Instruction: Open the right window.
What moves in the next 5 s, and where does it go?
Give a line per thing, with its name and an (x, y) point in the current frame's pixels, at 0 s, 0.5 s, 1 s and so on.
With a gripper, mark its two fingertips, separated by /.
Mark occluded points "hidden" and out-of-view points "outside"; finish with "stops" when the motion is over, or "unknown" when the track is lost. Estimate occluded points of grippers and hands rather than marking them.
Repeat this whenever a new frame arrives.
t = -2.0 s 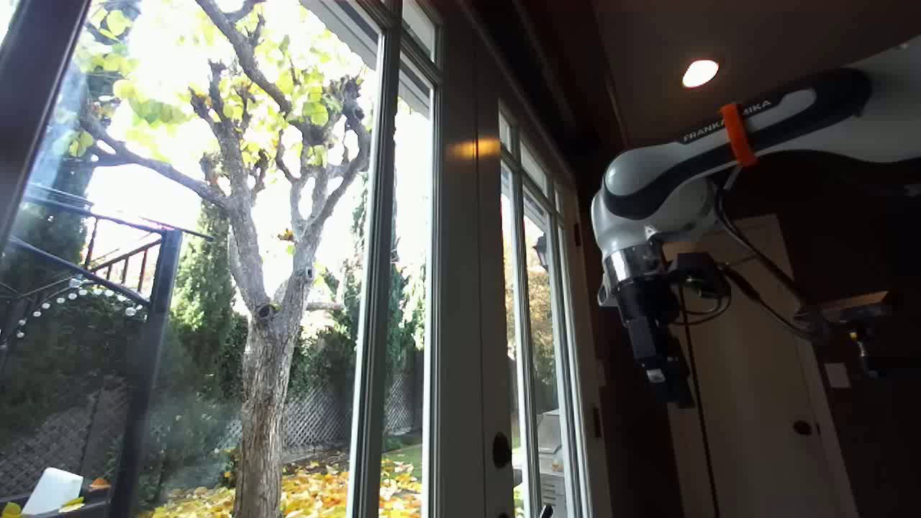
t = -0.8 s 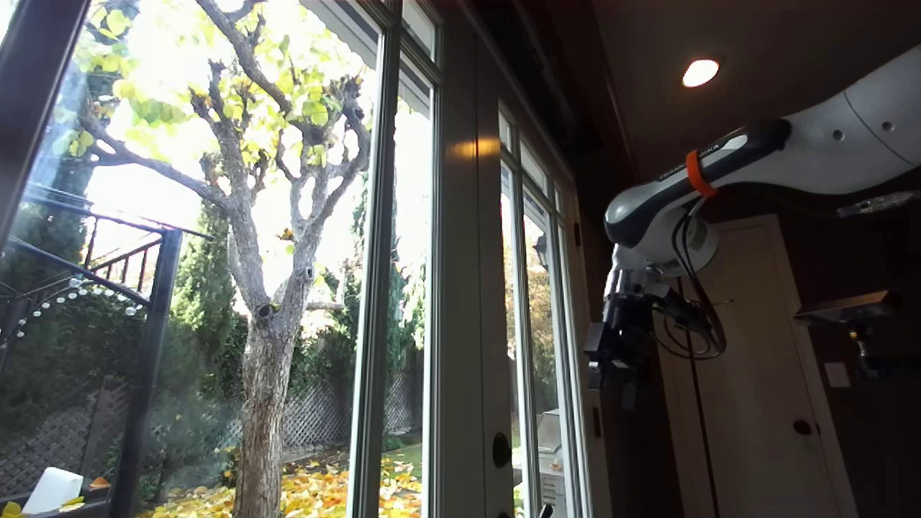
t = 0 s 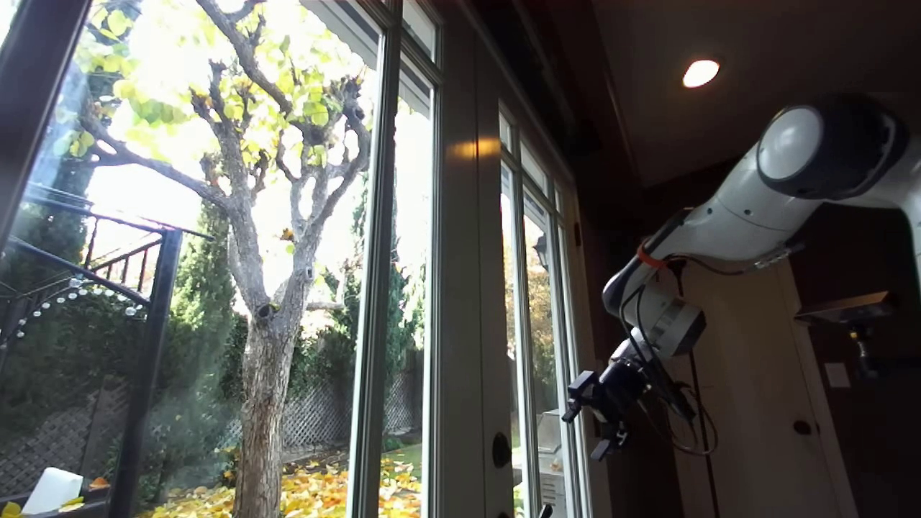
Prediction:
gripper: (595, 460)/(567, 423) (578, 500)/(552, 460) (580, 517)/(555, 476) outside/(541, 488) outside/(537, 506) outside/(539, 511) (543, 507)/(539, 499) (551, 510)/(546, 505) outside (631, 502)/(624, 485) (626, 459)/(603, 422)

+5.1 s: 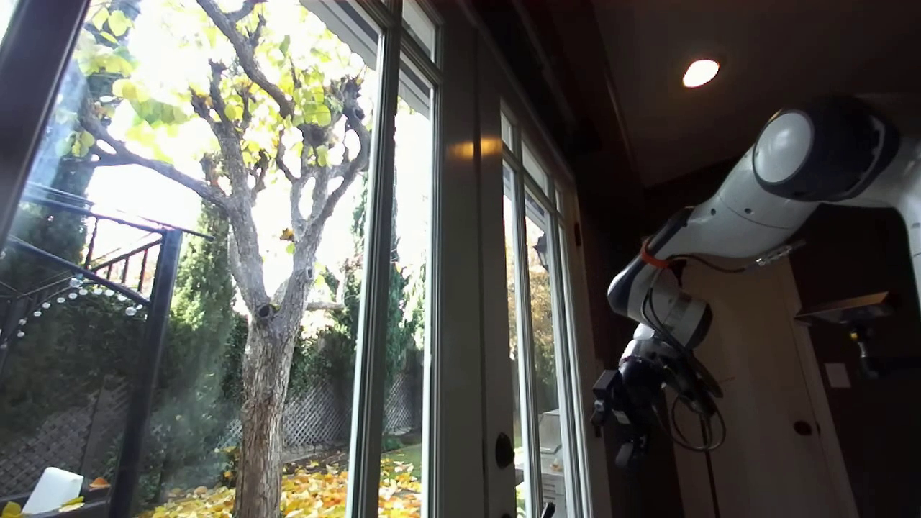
white framed glass door: (534, 319) (534, 319) (534, 319) (534, 319) (534, 319) (534, 319) (536, 319) (544, 315) (557, 309) (570, 303) (573, 302)
gripper: (622, 465)/(597, 426) (599, 471)/(575, 432) (577, 498)/(553, 460) outside/(543, 481) outside/(534, 514) outside/(532, 517) (531, 510)/(529, 505) (540, 508)/(537, 504) (585, 517)/(582, 515) (614, 501)/(611, 498) (637, 455)/(623, 444)

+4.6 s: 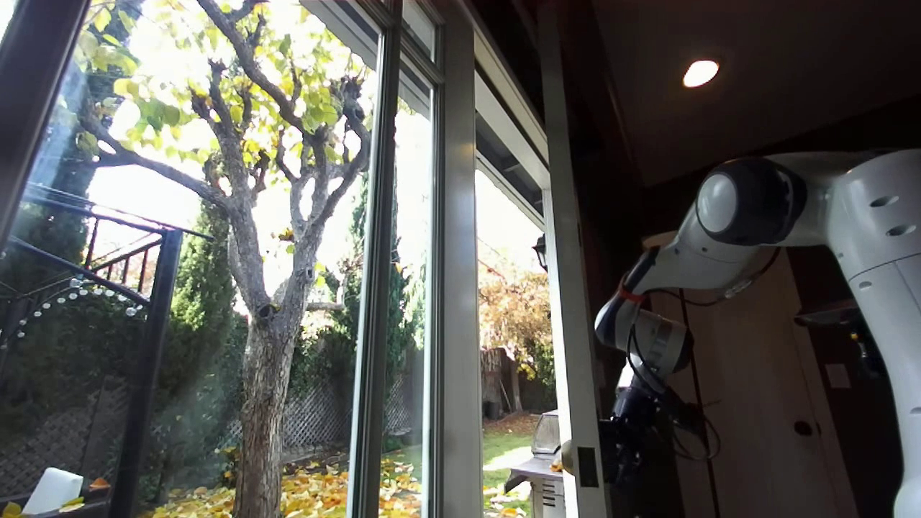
white framed glass door: (573, 302) (573, 302) (573, 302) (573, 302) (573, 302) (573, 302) (573, 302) (573, 302) (573, 302) (585, 302) (601, 302)
gripper: (614, 492)/(610, 487) (648, 448)/(632, 436) (694, 425)/(680, 423) (704, 430)/(700, 434) (700, 421)/(699, 434) (704, 392)/(714, 415) (643, 373)/(673, 409) (571, 342)/(589, 383) (559, 347)/(564, 386) (557, 350)/(561, 389) (578, 355)/(582, 395)

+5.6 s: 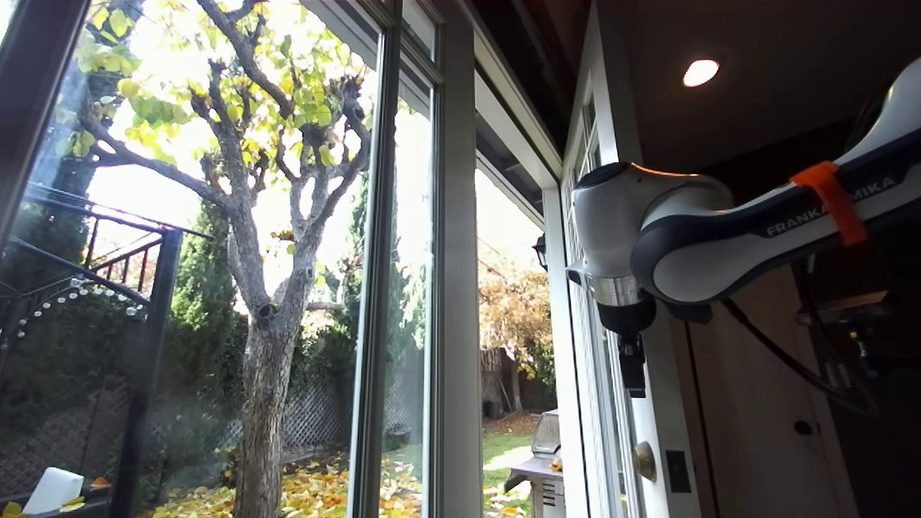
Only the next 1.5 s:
white framed glass door: (620, 302) (645, 302) (655, 302) (652, 302)
gripper: (636, 355)/(638, 394) (676, 355)/(675, 393) (684, 364)/(683, 403) (644, 400)/(637, 427)

